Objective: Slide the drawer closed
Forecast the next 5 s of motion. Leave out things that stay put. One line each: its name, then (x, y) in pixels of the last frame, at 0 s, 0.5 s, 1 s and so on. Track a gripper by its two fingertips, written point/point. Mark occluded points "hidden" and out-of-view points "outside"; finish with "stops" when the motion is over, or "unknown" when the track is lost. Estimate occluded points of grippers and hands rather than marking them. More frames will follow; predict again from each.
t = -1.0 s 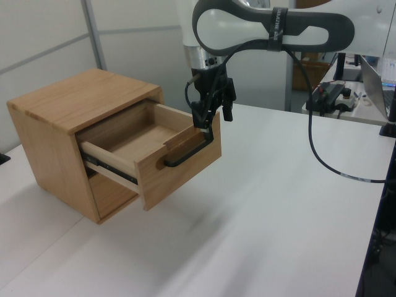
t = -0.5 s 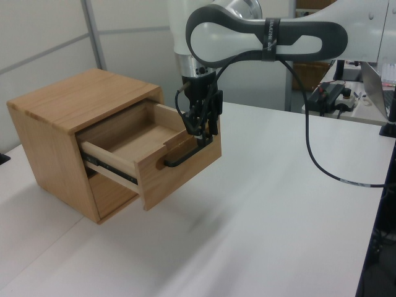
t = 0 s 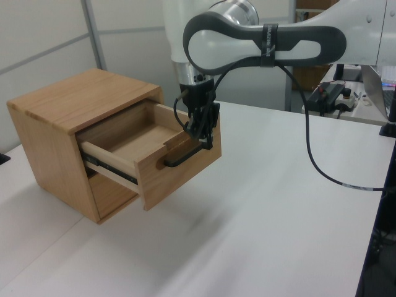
wooden drawer with black handle: (152, 149) (152, 149) (143, 146) (130, 140) (118, 134) (106, 130) (102, 128) stops
gripper: (208, 146)/(207, 147) (198, 160)/(198, 160) (187, 162)/(187, 162) (173, 151)/(173, 152) (155, 149)/(154, 149) (139, 130)/(139, 130) (131, 123)/(131, 124) (146, 129)/(145, 129) (166, 136)/(166, 136) (184, 135)/(183, 136) (204, 135)/(204, 135)

